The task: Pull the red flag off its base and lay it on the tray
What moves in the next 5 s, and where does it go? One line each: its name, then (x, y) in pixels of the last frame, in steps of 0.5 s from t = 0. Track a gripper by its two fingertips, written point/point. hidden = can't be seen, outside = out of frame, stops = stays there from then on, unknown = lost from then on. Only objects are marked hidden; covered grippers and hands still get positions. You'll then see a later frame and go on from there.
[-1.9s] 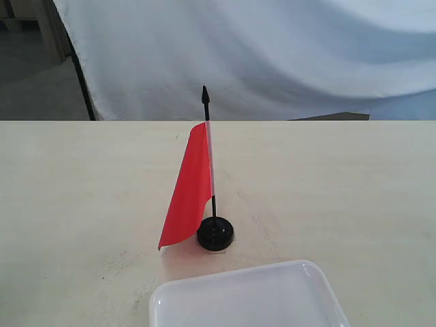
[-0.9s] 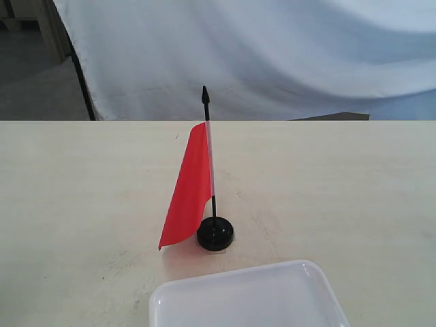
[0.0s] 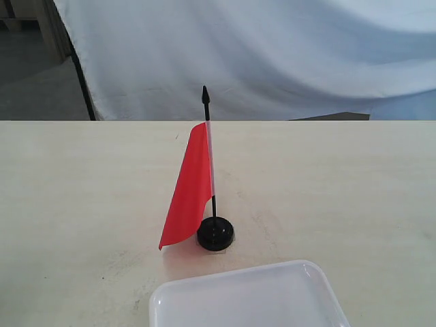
red flag on black pole: (193, 181) (193, 181) (193, 181) (193, 181) (193, 181) (193, 181) (192, 180) (193, 171) (191, 162) (193, 159) (215, 205)
robot's right gripper: outside outside (286, 149)/(286, 149) (266, 205)/(266, 205) (230, 218)/(244, 195) (209, 217)/(224, 193) (200, 212)/(216, 187) (190, 210)/(205, 187) (196, 197)/(197, 195) (227, 155)/(228, 153) (263, 197)/(263, 195)

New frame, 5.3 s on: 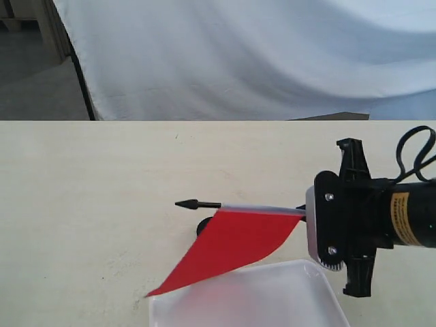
red flag on black pole: (231, 240) (240, 311) (234, 325) stops
robot's right gripper: (297, 213)/(297, 210) (321, 290)/(320, 287) (323, 319)/(318, 298) (322, 313)/(311, 248) (380, 177)/(380, 177) (421, 156)/(421, 156) outside outside outside outside outside

